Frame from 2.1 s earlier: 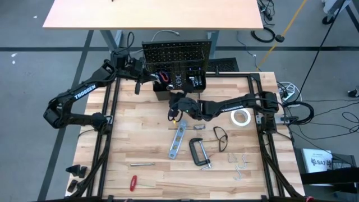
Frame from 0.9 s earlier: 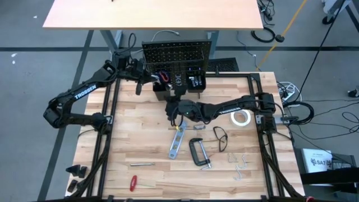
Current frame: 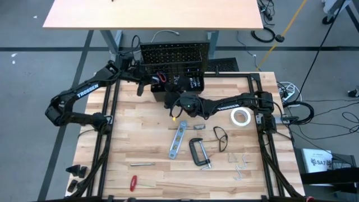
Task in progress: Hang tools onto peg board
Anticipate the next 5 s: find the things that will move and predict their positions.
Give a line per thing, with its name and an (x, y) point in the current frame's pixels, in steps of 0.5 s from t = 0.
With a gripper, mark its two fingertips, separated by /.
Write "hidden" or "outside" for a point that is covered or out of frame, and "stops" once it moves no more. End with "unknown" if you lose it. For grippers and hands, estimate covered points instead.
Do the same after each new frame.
silver pen-shaped tool: (142, 164) (142, 164) (142, 164) (142, 164) (142, 164) (142, 164) (142, 164) (142, 164) (142, 164) (142, 164) (146, 153)
robot's left gripper: (157, 82)/(157, 83) (158, 79)/(158, 82) (149, 75)/(151, 79) (148, 87)/(148, 91) (154, 128)/(153, 132) (152, 151)/(151, 155) (148, 163)/(147, 168) (147, 166)/(146, 170) (147, 164)/(147, 168) (148, 162)/(148, 164) (153, 158)/(153, 158)
robot's right gripper: (166, 83)/(166, 83) (164, 89)/(164, 89) (168, 88)/(168, 88) (187, 111)/(187, 111) (196, 135)/(196, 135) (189, 138)/(189, 138) (191, 142)/(191, 142) stops

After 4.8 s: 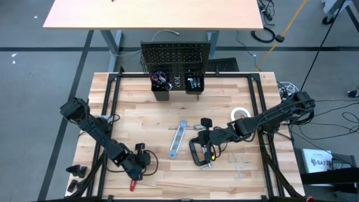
silver pen-shaped tool: (142, 164) (151, 137) (150, 112) (146, 89) (144, 81) (144, 76) (148, 76) (151, 77) (154, 78) (157, 80) (158, 81)
robot's left gripper: (149, 161)/(149, 162) (157, 142)/(157, 142) (151, 102)/(151, 102) (147, 84)/(147, 84) (142, 77)/(142, 77) (142, 72)/(142, 72) (147, 72)/(147, 72) (151, 75)/(151, 75) (151, 76)/(153, 77) (152, 77)/(154, 79) (168, 99)/(170, 103)
robot's right gripper: (192, 142)/(192, 142) (192, 141)/(192, 141) (194, 141)/(194, 141) (197, 140)/(197, 140) (196, 137)/(196, 137) (195, 135)/(195, 135) stops

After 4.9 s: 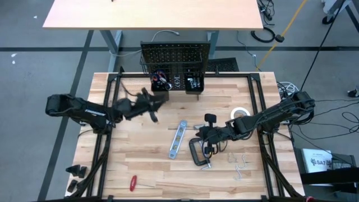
silver wrench: (164, 82) (164, 82) (164, 82) (164, 82) (160, 82) (158, 83) stops
robot's left gripper: (165, 96)/(166, 99) (175, 99)/(177, 102) (177, 92)/(177, 93) (175, 88)/(175, 88) (163, 84)/(163, 84) (158, 86)/(158, 86) (154, 98)/(154, 98) (155, 141)/(155, 141) (148, 179)/(148, 179) (142, 180)/(142, 180) (140, 189)/(140, 189)

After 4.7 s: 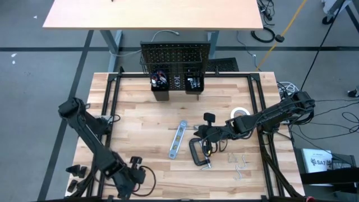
red T-handle hex key: (137, 183) (137, 183) (137, 183) (137, 183) (137, 183) (140, 179) (150, 162) (159, 146) (163, 141) (164, 140) (168, 138)
robot's left gripper: (140, 183)/(140, 183) (139, 190)/(139, 190) (142, 182)/(141, 185) (143, 183)/(141, 189) (139, 181)/(138, 184) (141, 176)/(141, 176) (153, 162)/(153, 162) (161, 153)/(161, 153) (162, 150)/(162, 150) (163, 149)/(163, 149) (163, 147)/(163, 149)
robot's right gripper: (194, 134)/(194, 134) (194, 134)/(194, 134) (194, 134)/(194, 134) (194, 134)/(194, 134) (194, 134)/(194, 134) (194, 134)/(194, 134) (186, 146)/(186, 146) (179, 150)/(177, 145) (174, 148)/(172, 142) (173, 143)/(173, 143) (179, 143)/(179, 143)

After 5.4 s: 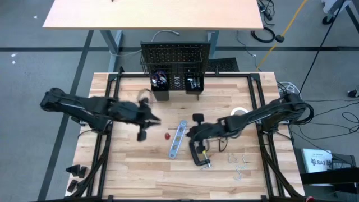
red T-handle hex key: (171, 136) (180, 123) (185, 103) (180, 101) stops
robot's left gripper: (161, 121)/(161, 124) (163, 112)/(163, 115) (165, 113)/(165, 115) (182, 106)/(183, 108) (181, 102)/(182, 104) (183, 102)/(184, 103) (184, 102)/(184, 104) (183, 99)/(184, 101) stops
robot's right gripper: (186, 136)/(186, 136) (192, 124)/(192, 124) (192, 113)/(192, 113) (187, 109)/(187, 109) (190, 108)/(190, 108) stops

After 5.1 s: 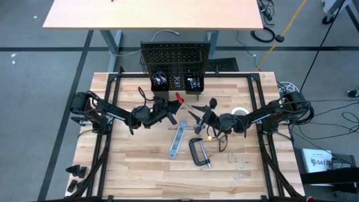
red T-handle hex key: (182, 101) (184, 105) (178, 103) (169, 99) (169, 89) (173, 81) (172, 77) (173, 76) (172, 76) (173, 76) (176, 77)
robot's left gripper: (183, 100)/(183, 100) (188, 105)/(188, 105) (180, 101)/(180, 101) (171, 97)/(171, 97) (172, 86)/(172, 86) (176, 79)/(176, 79) (174, 74)/(174, 74) (175, 73)/(175, 73) (175, 75)/(175, 75) (177, 75)/(177, 75) (180, 76)/(180, 76)
robot's right gripper: (188, 111)/(191, 106) (200, 105)/(203, 101) (214, 104)/(217, 99) (212, 120)/(213, 115) (217, 127)/(218, 122) (222, 123)/(223, 118) (226, 120)/(227, 115) stops

